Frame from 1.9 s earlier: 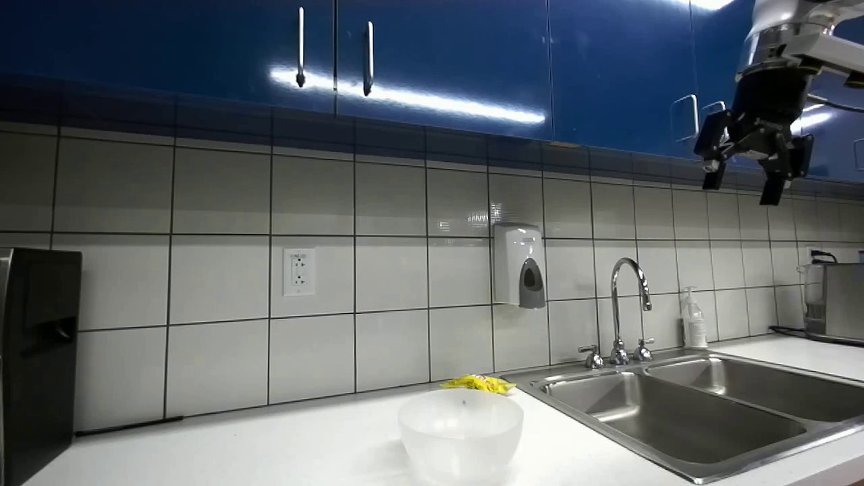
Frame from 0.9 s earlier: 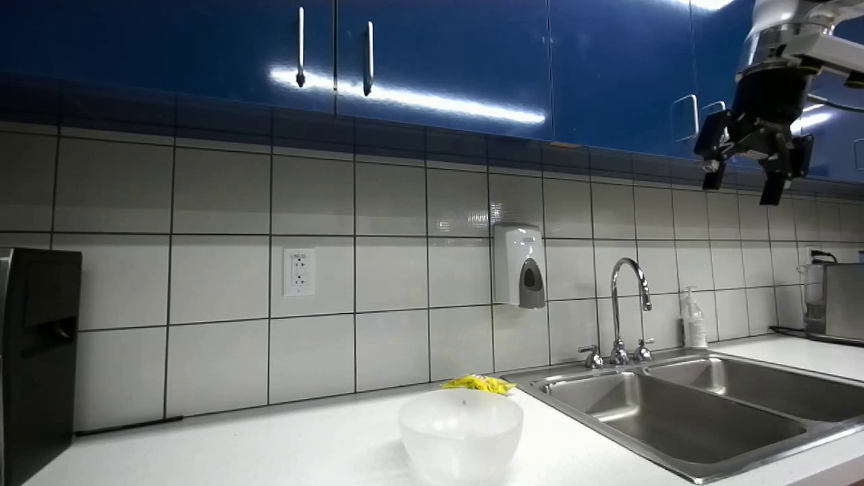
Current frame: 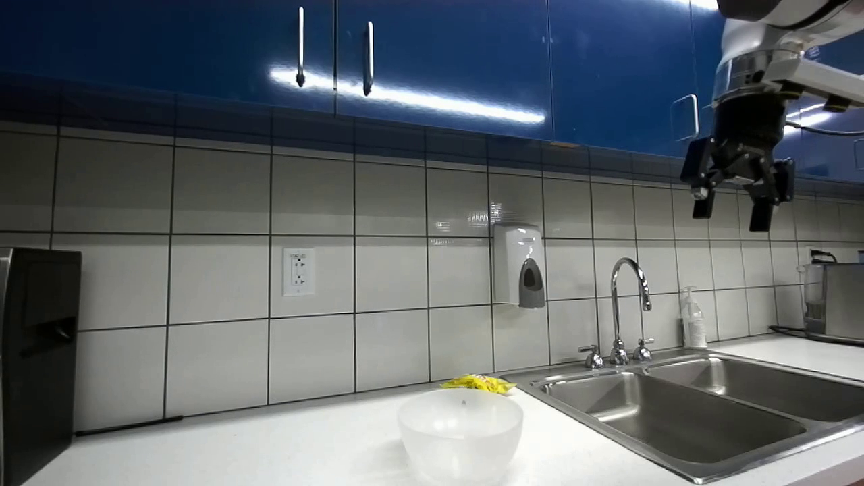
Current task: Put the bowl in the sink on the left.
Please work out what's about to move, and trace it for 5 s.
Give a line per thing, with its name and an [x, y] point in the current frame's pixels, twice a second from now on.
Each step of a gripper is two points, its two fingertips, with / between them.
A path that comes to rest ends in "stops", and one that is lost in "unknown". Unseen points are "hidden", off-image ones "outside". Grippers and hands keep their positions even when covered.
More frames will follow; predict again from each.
gripper: [755, 232]/[706, 220] [726, 252]/[681, 244] [682, 273]/[641, 266] [627, 300]/[589, 299] [571, 329]/[531, 335] [511, 351]/[469, 365] [457, 375]/[408, 393] [424, 411]/[369, 433] [411, 414]/[359, 437] [420, 409]/[372, 430] [431, 417]/[384, 439]

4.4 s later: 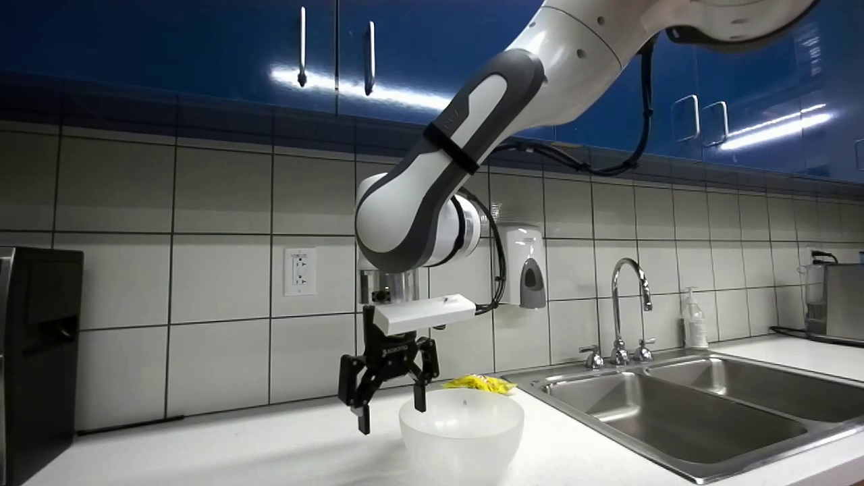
translucent white plastic bowl: [460, 436] [460, 436] [460, 436] [460, 436] [460, 436] [461, 436] [464, 435] [472, 429] [486, 405] [500, 381] [522, 371]
gripper: [417, 408]/[367, 429] [429, 415]/[382, 437] [437, 425]/[390, 449] [437, 426]/[391, 450] [438, 427]/[391, 450] [435, 434]/[397, 454] [422, 445]/[411, 450] [424, 434]/[422, 435] [439, 414]/[437, 415] [446, 387]/[444, 388] [463, 381]/[461, 383]

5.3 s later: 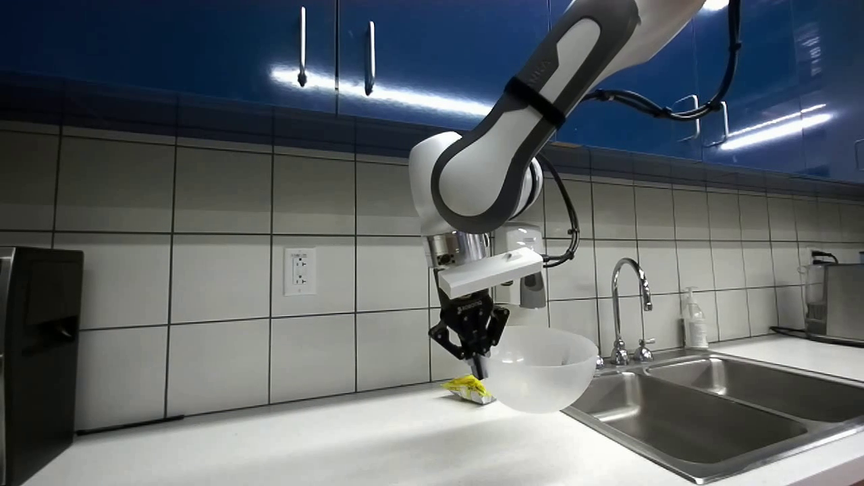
translucent white plastic bowl: [540, 367] [568, 362] [605, 362] [629, 363] [641, 361] [648, 359] [653, 365] [659, 375] [659, 386] [663, 400] [668, 413]
gripper: [481, 375]/[478, 376] [510, 367]/[508, 368] [551, 363]/[548, 364] [576, 362]/[573, 363] [591, 360]/[589, 360] [605, 359]/[603, 359] [612, 366]/[610, 366] [617, 377]/[615, 378] [618, 389]/[617, 390] [621, 403]/[620, 404] [628, 418]/[626, 419]

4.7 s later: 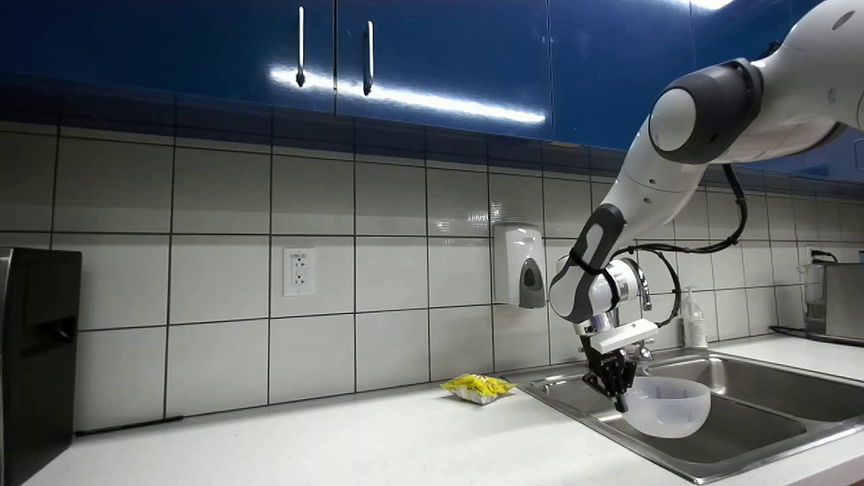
translucent white plastic bowl: [666, 406] [671, 419] [672, 425] [674, 431] [677, 436] stops
gripper: [624, 410]/[622, 411] [628, 422]/[626, 423] [625, 427]/[623, 428] [630, 431]/[628, 432] [632, 434]/[628, 435] [638, 425]/[616, 433] [637, 406]/[605, 417] [634, 381]/[602, 391] [644, 370]/[610, 379] [664, 377]/[626, 386] [687, 386]/[645, 395]

